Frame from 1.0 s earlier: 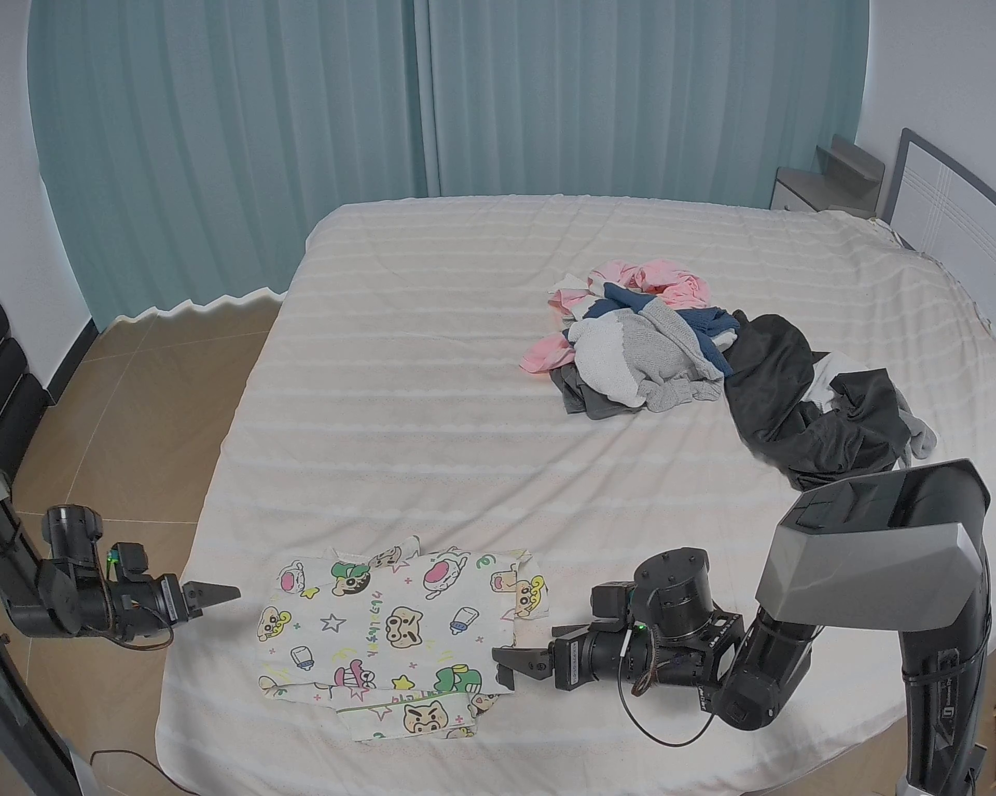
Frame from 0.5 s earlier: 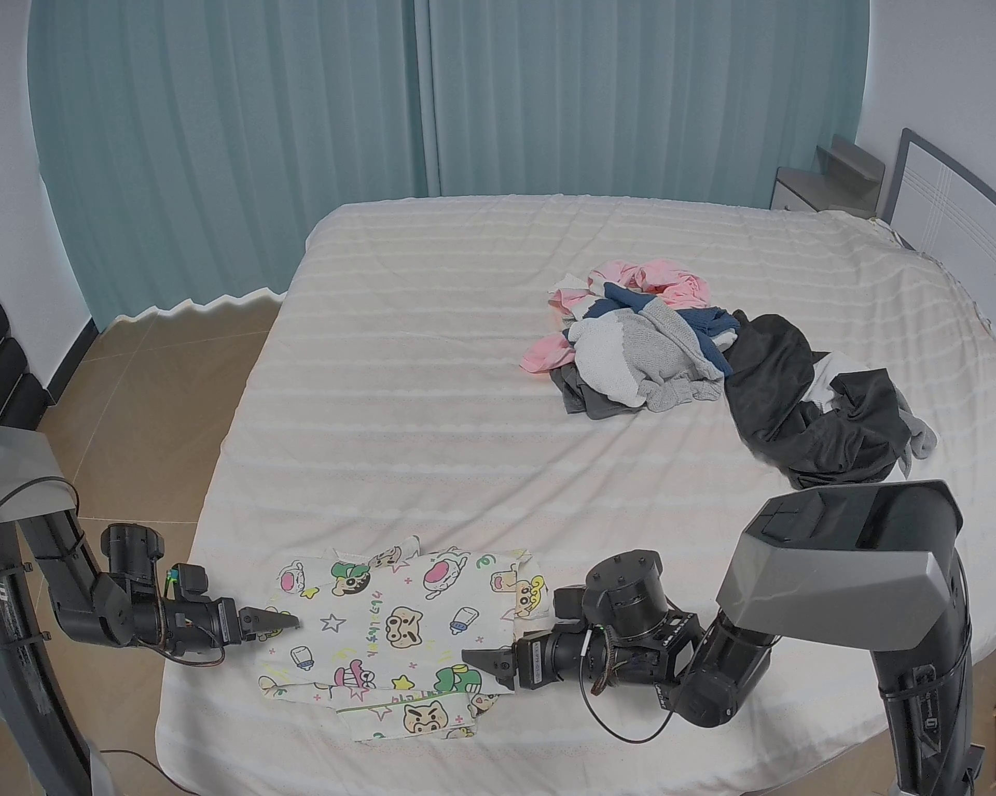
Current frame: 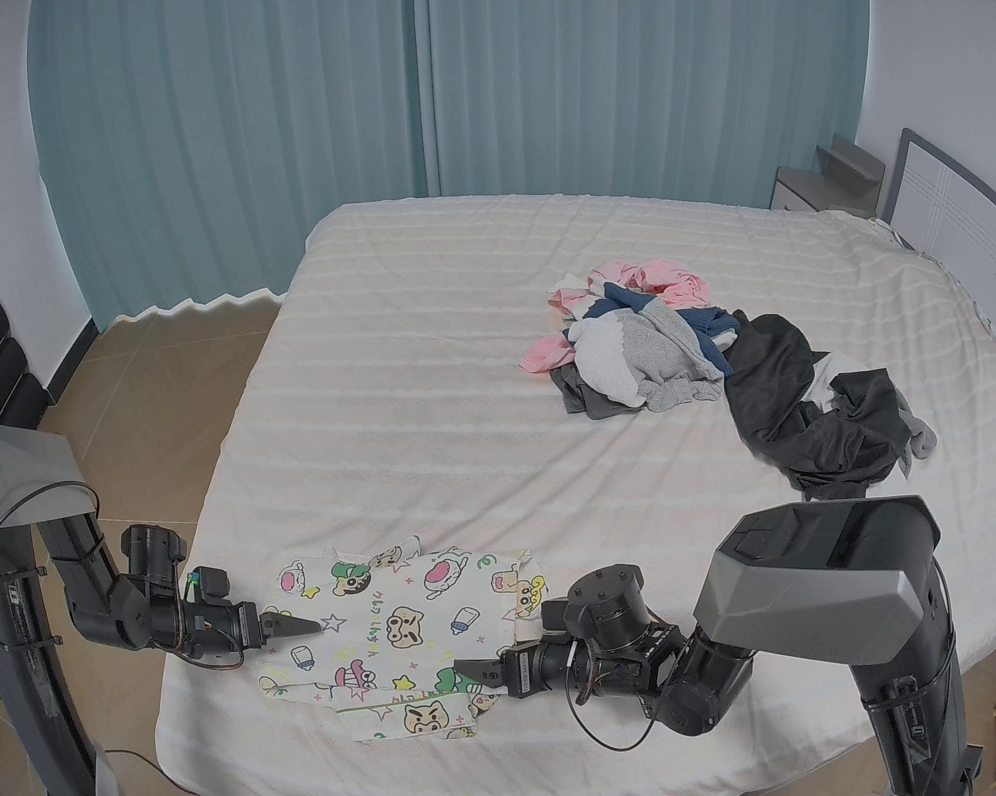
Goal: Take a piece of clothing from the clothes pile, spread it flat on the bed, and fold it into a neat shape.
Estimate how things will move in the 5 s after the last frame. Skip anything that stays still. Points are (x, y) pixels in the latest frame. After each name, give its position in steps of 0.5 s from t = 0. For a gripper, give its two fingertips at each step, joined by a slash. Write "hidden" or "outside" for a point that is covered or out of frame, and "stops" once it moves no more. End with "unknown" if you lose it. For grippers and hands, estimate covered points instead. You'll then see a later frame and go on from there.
white cartoon-print shirt: (401, 636) (401, 636) (398, 633) (402, 626) (420, 621) (448, 623) (469, 632) (486, 643) (504, 655) (500, 668) (493, 670)
robot's left gripper: (277, 637)/(313, 625) (285, 634)/(322, 619) (306, 624)/(310, 623) (302, 597)/(305, 595) (321, 593)/(324, 589) (347, 595)/(351, 592) (394, 613)/(399, 610) (410, 620)/(414, 618) (407, 636)/(412, 634) (388, 666)/(419, 653) (342, 646)/(400, 616)
robot's right gripper: (455, 655)/(517, 639) (429, 653)/(492, 636) (459, 632)/(463, 630) (464, 609)/(468, 608) (477, 598)/(482, 597) (501, 594)/(505, 593) (544, 589)/(548, 589) (569, 594)/(574, 593) (577, 621)/(582, 620) (575, 662)/(593, 658) (603, 662)/(663, 649)

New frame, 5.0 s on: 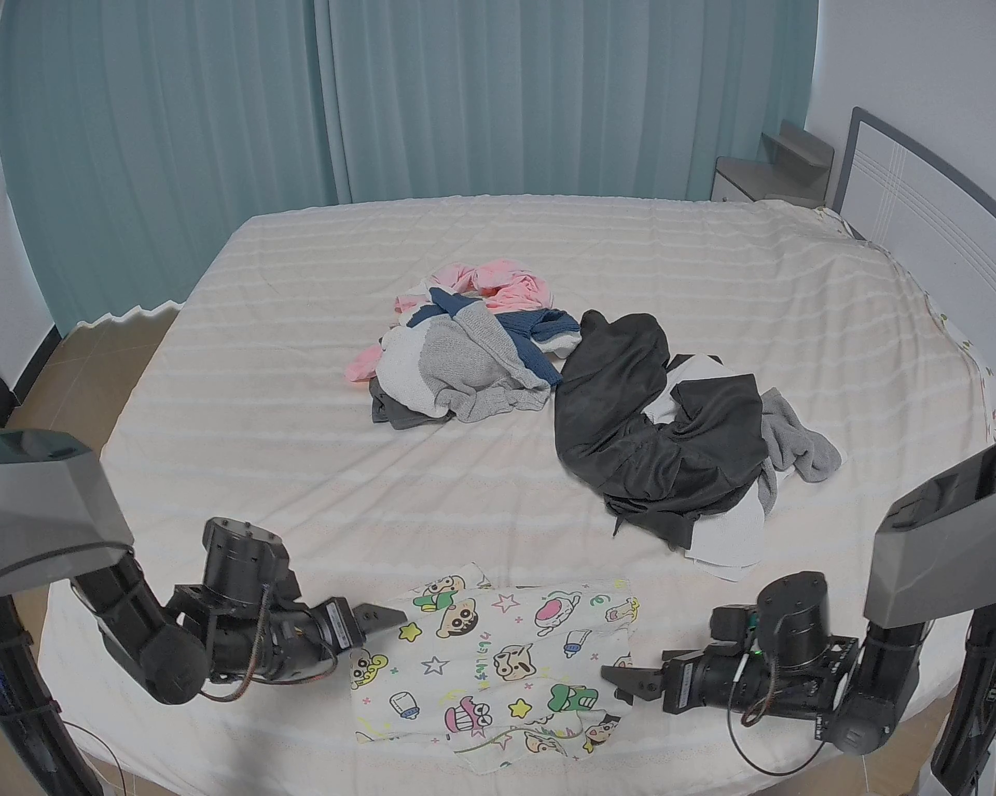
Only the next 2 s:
robot's left gripper: (342, 646)/(400, 616) (249, 541)/(289, 498) (149, 575)/(174, 568) (31, 617)/(88, 648) (36, 661)/(98, 685)
robot's right gripper: (603, 662)/(663, 649) (745, 555)/(796, 554) (873, 577)/(915, 573) (952, 638)/(993, 618) (941, 663)/(988, 635)

